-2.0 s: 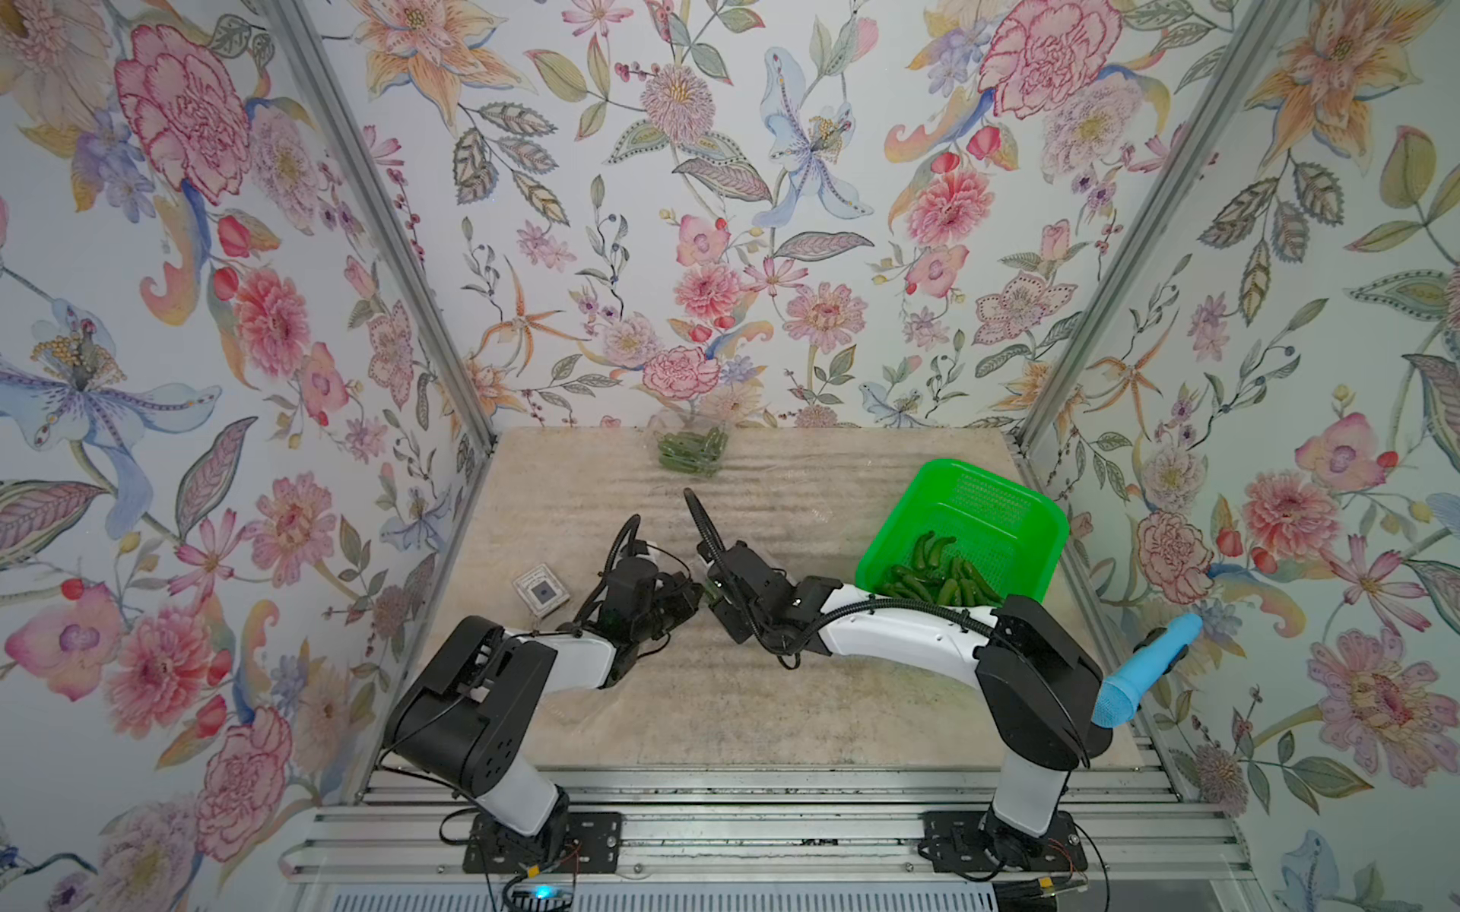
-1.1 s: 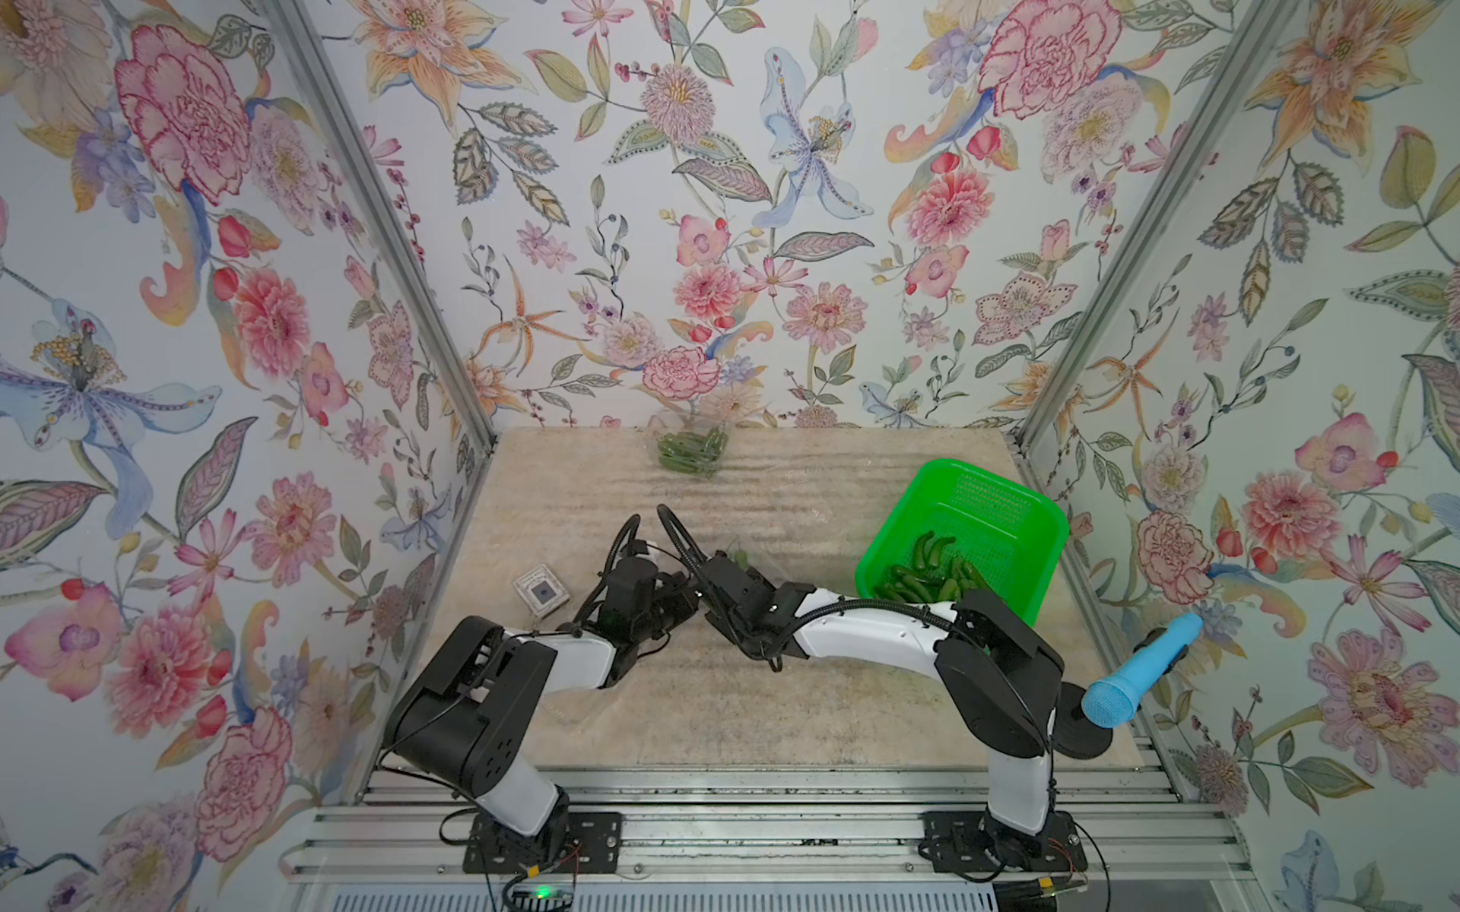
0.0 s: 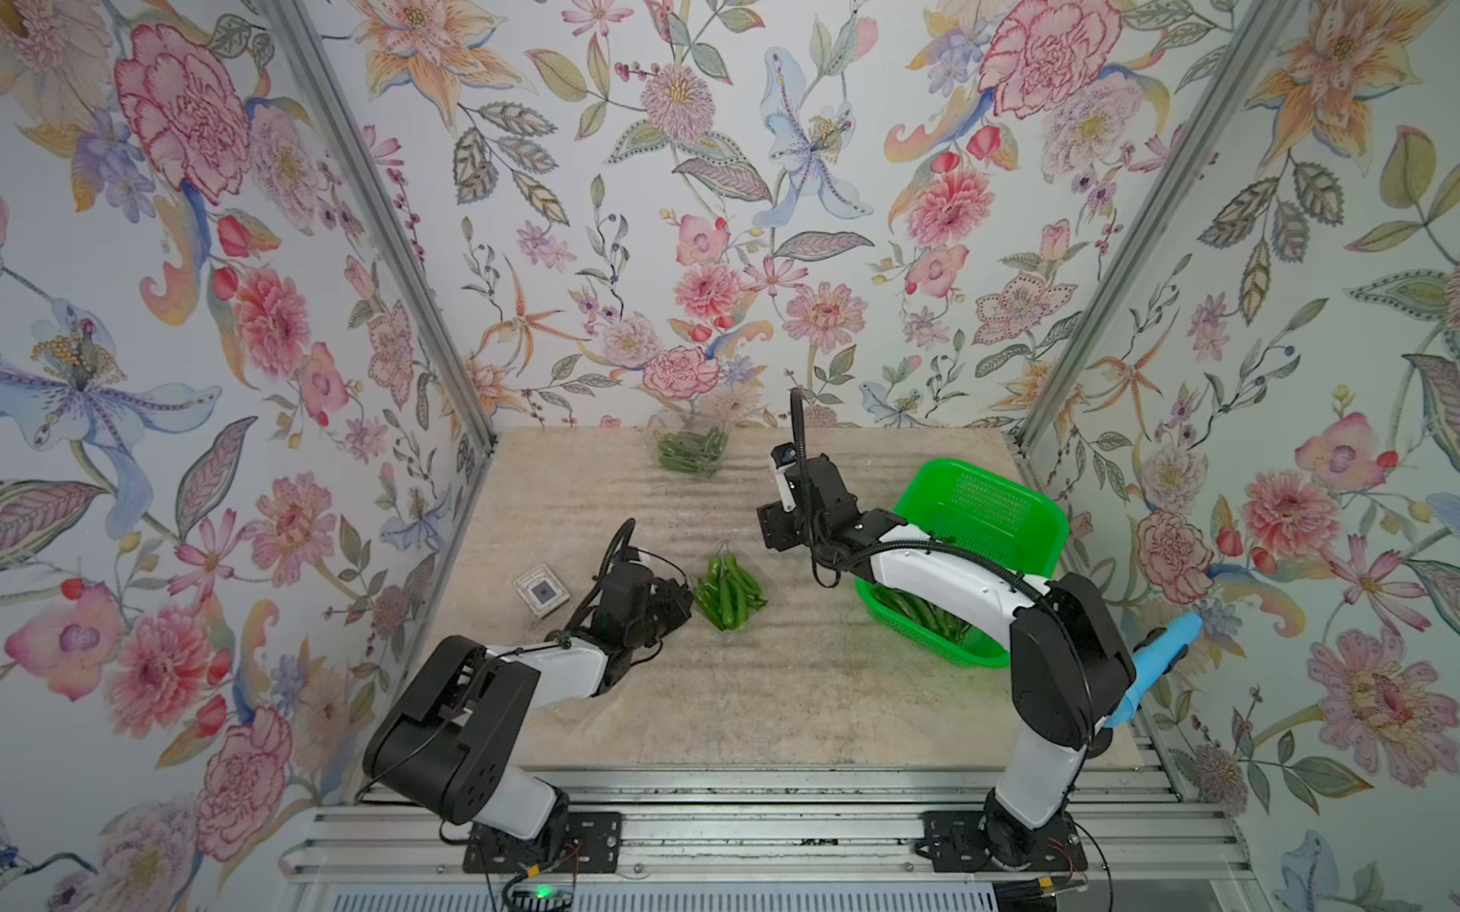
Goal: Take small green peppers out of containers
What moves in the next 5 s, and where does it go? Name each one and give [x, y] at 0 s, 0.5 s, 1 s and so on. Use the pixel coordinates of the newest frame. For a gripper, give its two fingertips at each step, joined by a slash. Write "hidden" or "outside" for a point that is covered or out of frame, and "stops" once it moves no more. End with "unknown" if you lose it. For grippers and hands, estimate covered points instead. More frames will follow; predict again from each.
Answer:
small green peppers: [735, 591] [734, 604] [732, 604] [730, 604] [730, 606] [828, 597] [926, 588] stops
robot's left gripper: [692, 597]/[692, 596] [689, 592]/[693, 589] [681, 596]/[697, 585] [672, 592]/[688, 582] [667, 590]/[682, 581] [686, 555]/[703, 549] [807, 550]/[821, 549] [724, 538]/[742, 534] [683, 567]/[700, 562] stops
robot's right gripper: [761, 515]/[798, 502] [783, 526]/[810, 517] [726, 603]/[746, 597] [731, 621]/[749, 618] [735, 614]/[739, 614] [820, 525]/[825, 525] [922, 573]/[941, 581] [832, 544]/[854, 544] [740, 586]/[758, 582] [725, 587]/[746, 582] [733, 589]/[741, 587]

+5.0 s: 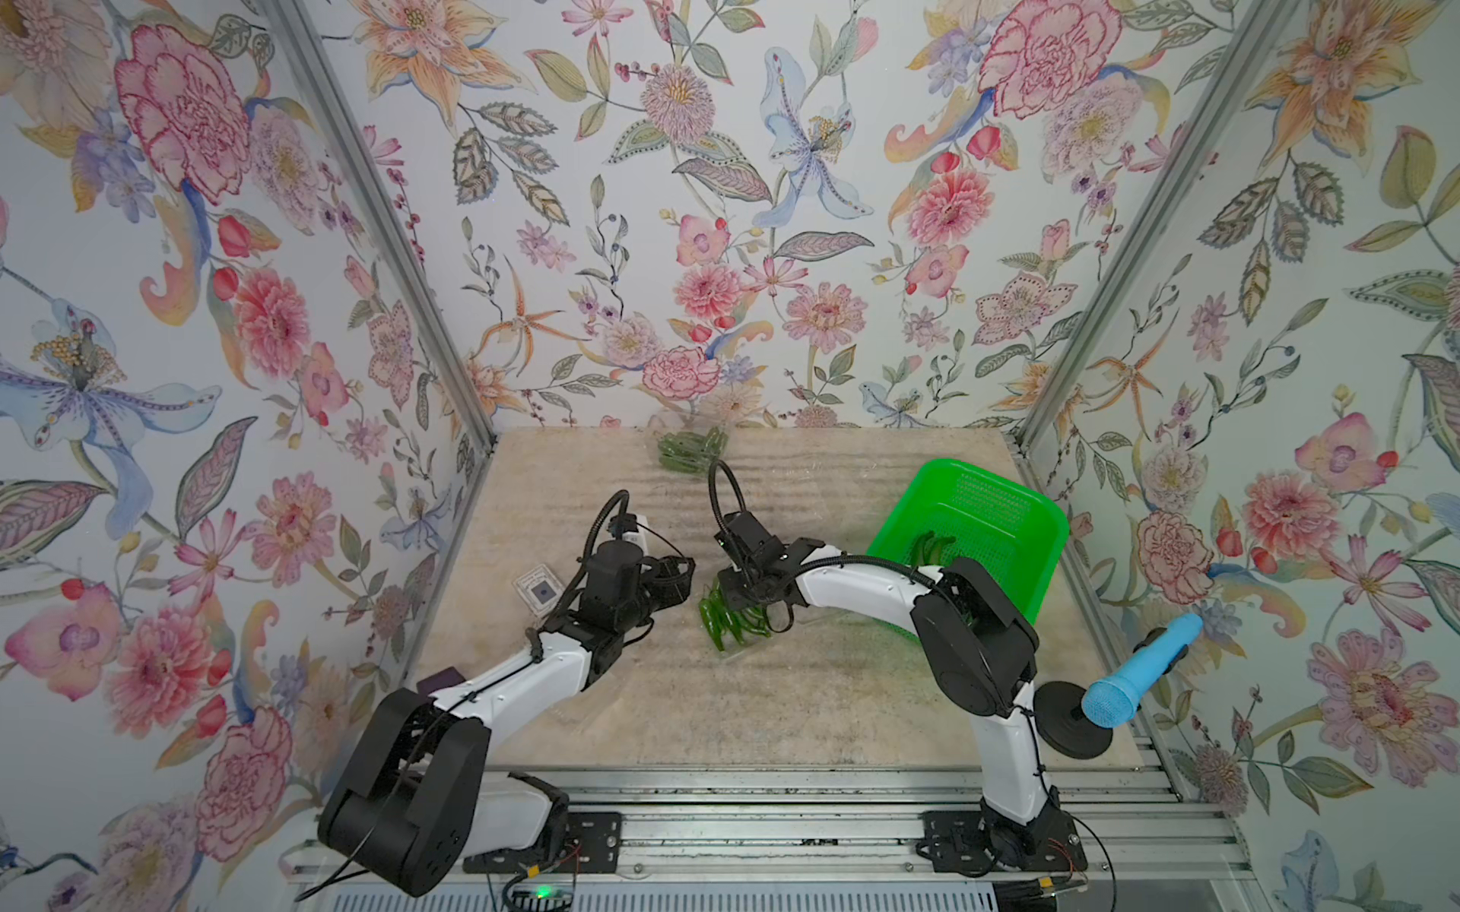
small green peppers: [737, 606] [797, 582] [929, 577] [931, 586] [931, 586] [931, 586] [931, 586] [931, 586] [931, 586] [931, 586] hidden
small green peppers: [746, 618] [747, 613] [748, 613] [748, 613] [748, 613] [749, 610] [765, 594] [830, 552] [935, 586] [940, 600] hidden
robot's left gripper: [676, 568]/[693, 562] [711, 539]/[728, 536] [845, 542]/[860, 543] [740, 543]/[756, 541] [683, 565]/[699, 560] [676, 565]/[692, 560] [676, 565]/[692, 560] [706, 540]/[721, 537] [845, 557]/[861, 558] [745, 544]/[761, 542] [667, 561]/[684, 555]
robot's right gripper: [733, 589]/[740, 587] [814, 534]/[823, 533] [933, 576]/[955, 584] [841, 546]/[864, 545] [727, 590]/[742, 584] [727, 605]/[741, 601] [734, 602]/[741, 599] [810, 534]/[819, 532] [927, 571]/[950, 578] [835, 548]/[858, 546] [722, 616]/[739, 606]

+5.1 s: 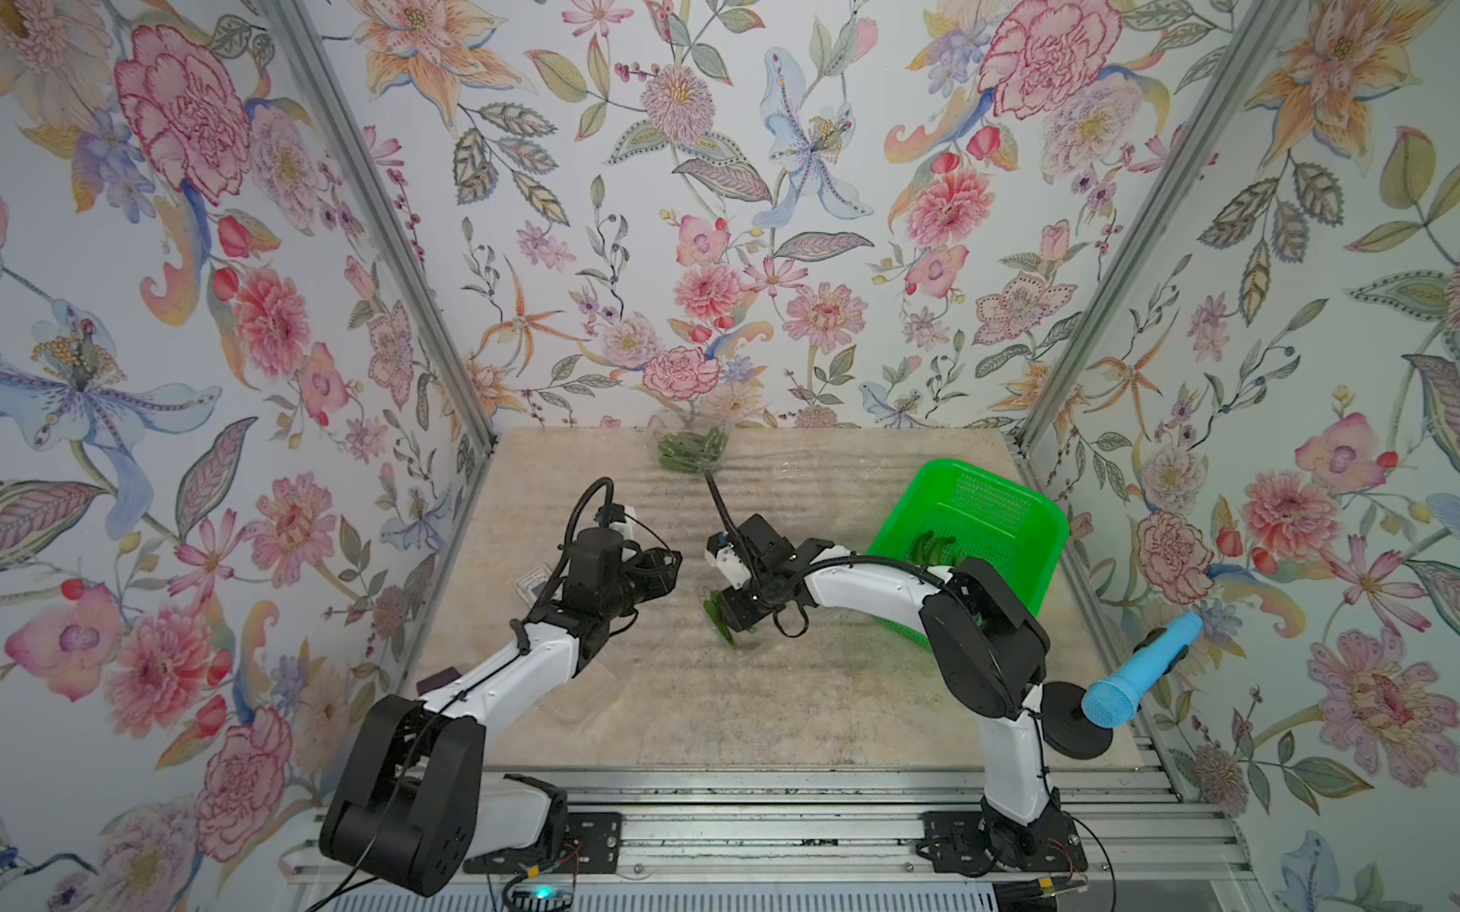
clear plastic clamshell container: [732, 616] [732, 616] [732, 616] [732, 616] [732, 616] [642, 652] [575, 679] stops
small green peppers: [723, 616] [717, 613] [719, 611] [816, 539] [908, 555] [931, 568] stops
robot's left gripper: [664, 561]/[680, 556] [658, 564]/[674, 558] [657, 563]/[673, 558] [686, 553]/[702, 549] [808, 538]/[825, 538] [725, 487]/[743, 483] [616, 437]/[630, 431] [628, 420]/[640, 415] [639, 393]/[651, 389] [653, 418]/[668, 413] [659, 428]/[671, 423]
robot's right gripper: [720, 618]/[738, 607] [713, 611]/[731, 600] [721, 606]/[727, 602] [800, 539]/[807, 536] [921, 567]/[938, 571] [876, 515]/[905, 517] [746, 438]/[770, 440] [724, 432]/[751, 437] [720, 432]/[746, 435] [712, 439]/[739, 439] [714, 443]/[741, 443]

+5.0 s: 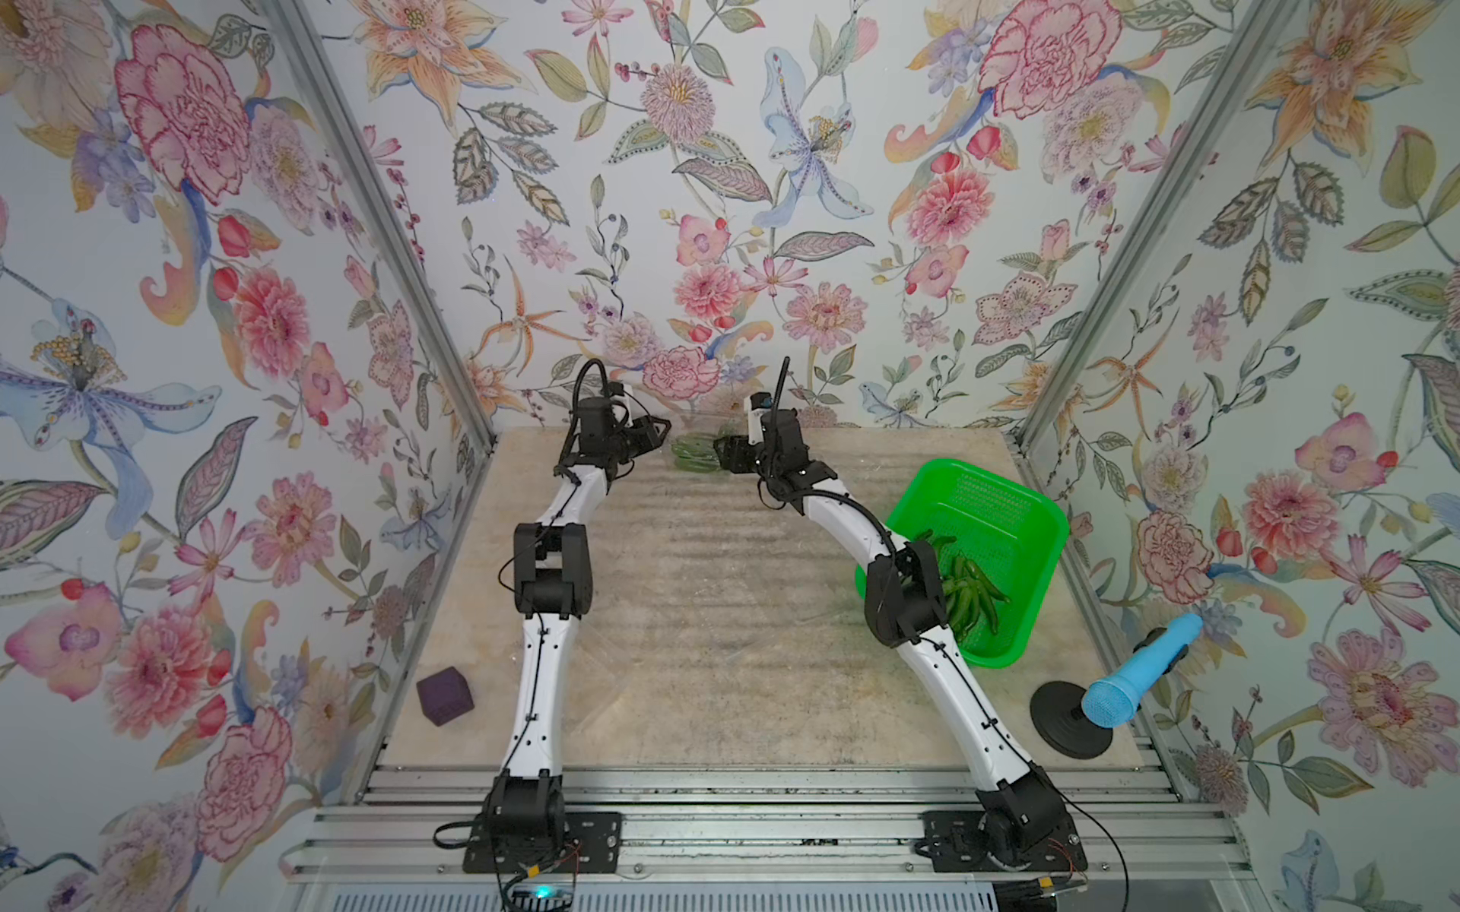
clear clamshell of green peppers: [700, 454] [710, 465] [707, 481] [699, 514] [684, 531] stops
robot's left gripper: [659, 428]/[671, 423] [672, 445]/[682, 440] [664, 473]/[673, 467] [652, 509]/[662, 504] [624, 528]/[638, 520] [610, 521]/[625, 513] [641, 596]/[652, 588] [652, 578]/[662, 569] [648, 565]/[657, 557] [646, 556]/[654, 547] [646, 553]/[653, 544]
robot's right gripper: [714, 443]/[741, 443] [725, 441]/[749, 442] [721, 465]/[743, 465] [721, 508]/[742, 506] [727, 530]/[753, 525] [703, 457]/[726, 453] [687, 485]/[707, 483] [681, 484]/[702, 482] [682, 490]/[701, 486] [684, 502]/[700, 498] [689, 508]/[705, 503]

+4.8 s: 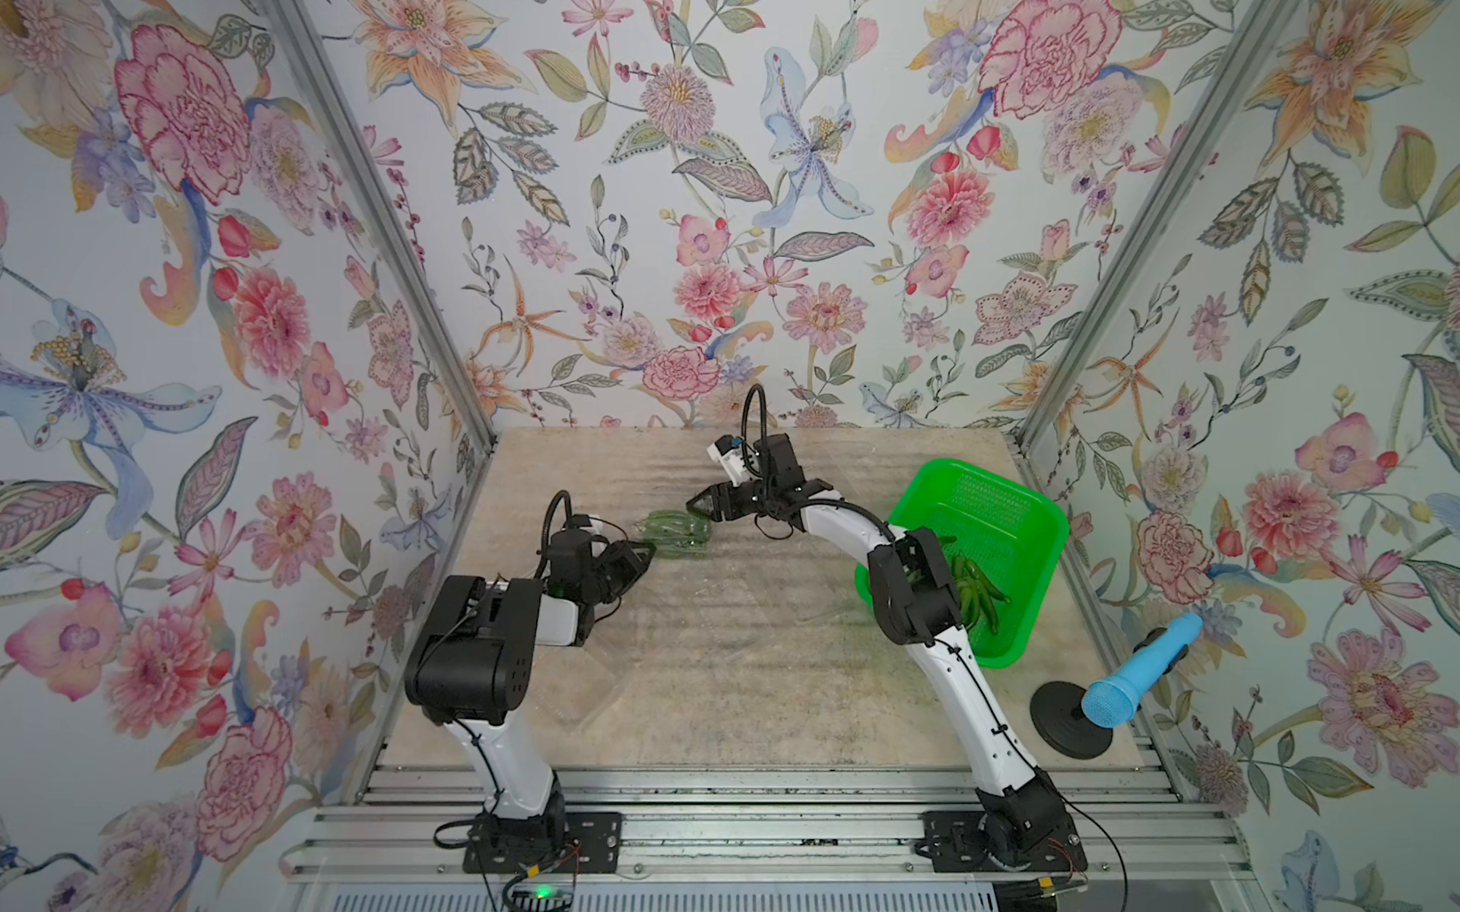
clear clamshell of green peppers: [675, 531] [677, 531] [679, 531] [680, 531] [681, 531] [681, 532] [692, 546] [700, 556] stops
robot's right gripper: [687, 506]/[702, 502] [689, 508]/[705, 503] [689, 507]/[705, 502] [694, 509]/[710, 505] [696, 515]/[712, 510] [696, 520]/[712, 514] [702, 547]/[721, 539] [707, 511]/[732, 500] [695, 517]/[719, 507] stops

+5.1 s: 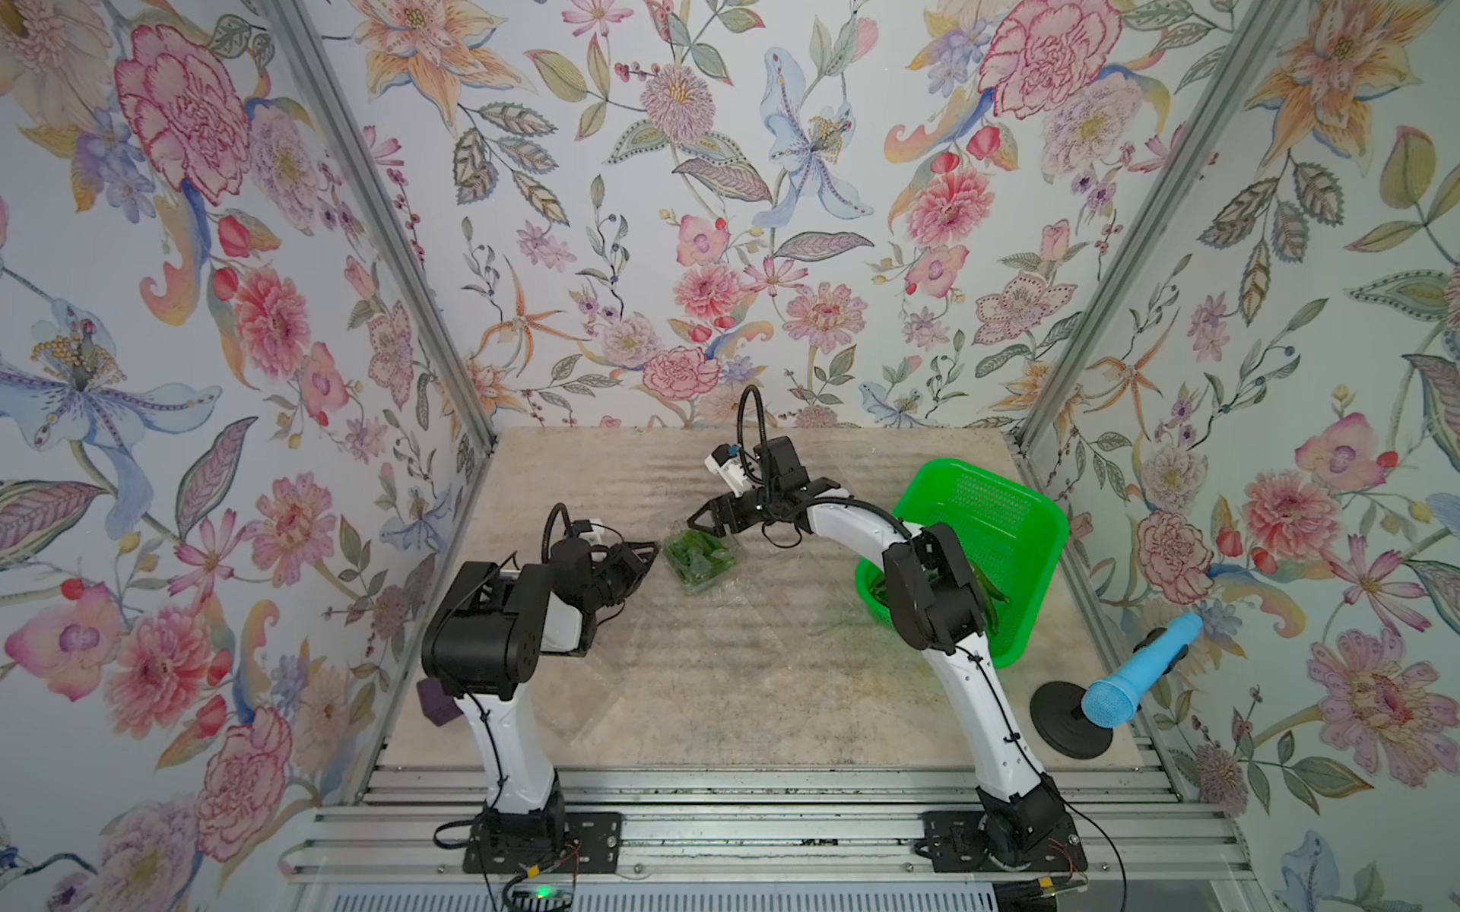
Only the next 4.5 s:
robot's right gripper: [688, 524]/[709, 514] [685, 531]/[706, 522] [699, 503]/[725, 490] [680, 551]/[708, 513] [673, 588]/[696, 542] [671, 592]/[693, 544] [675, 593]/[694, 548] [672, 596]/[692, 549] [674, 582]/[696, 537] [675, 582]/[697, 539]

